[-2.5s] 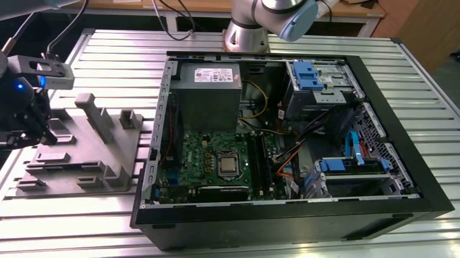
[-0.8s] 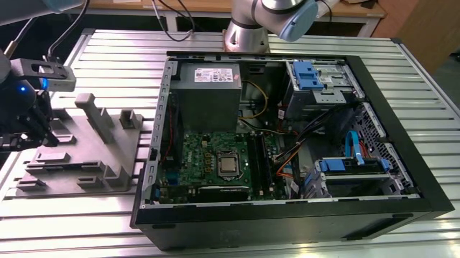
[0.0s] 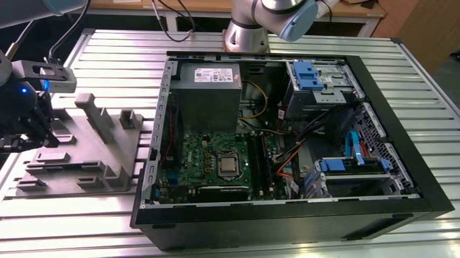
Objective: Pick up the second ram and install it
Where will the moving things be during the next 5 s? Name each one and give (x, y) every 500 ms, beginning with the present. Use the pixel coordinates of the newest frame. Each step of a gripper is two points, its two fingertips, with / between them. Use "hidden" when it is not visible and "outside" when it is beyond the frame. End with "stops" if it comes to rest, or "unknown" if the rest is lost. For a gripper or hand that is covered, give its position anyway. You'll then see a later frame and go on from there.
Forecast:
gripper: (58, 150)/(58, 150) (58, 150)/(58, 150) (58, 151)/(58, 151) (59, 151)/(59, 151) (59, 152)/(59, 152) (60, 153)/(60, 153) (60, 154)/(60, 154) (60, 157)/(60, 157) (61, 158)/(61, 158) stops

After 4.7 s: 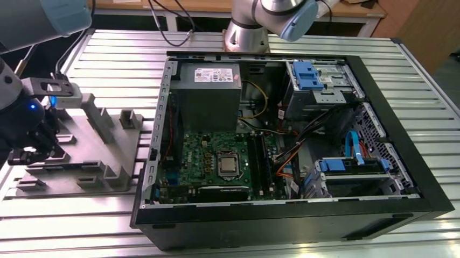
gripper: (63, 160)/(63, 160) (63, 160)/(63, 160) (62, 163)/(62, 163) (62, 164)/(62, 164) (61, 166)/(61, 166) (62, 167)/(62, 167) (63, 167)/(63, 167) (63, 166)/(62, 168) (65, 163)/(61, 172) stops

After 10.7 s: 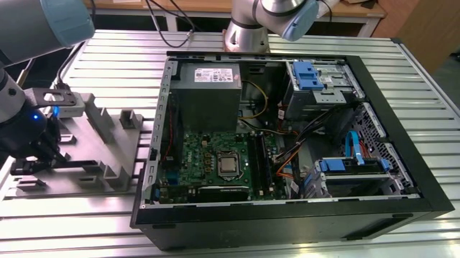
RAM stick: (60, 165) (59, 163) (58, 162) (56, 160) (54, 158) (52, 156) (49, 154) (47, 151) (45, 149) (42, 146) (40, 143)
gripper: (65, 167)/(64, 168) (63, 166)/(63, 167) (61, 164)/(61, 165) (59, 163)/(59, 163) (57, 161)/(57, 161) (55, 159)/(54, 159) (52, 156)/(52, 157) (50, 154)/(49, 155) (47, 152)/(46, 152) (43, 149)/(43, 150) (41, 147)/(41, 148)

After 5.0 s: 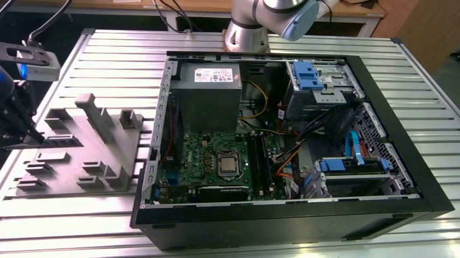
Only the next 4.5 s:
RAM stick: (40, 143) (36, 141) (33, 137) (29, 133) (26, 130) (22, 127) (19, 124) (15, 121) (11, 117) (7, 113)
gripper: (41, 147)/(41, 148) (38, 144)/(37, 145) (33, 140)/(33, 141) (29, 137)/(28, 137) (24, 133)/(24, 134) (21, 130)/(20, 131) (17, 128)/(17, 128) (13, 124)/(13, 125) (9, 121)/(9, 121) (4, 117)/(4, 117)

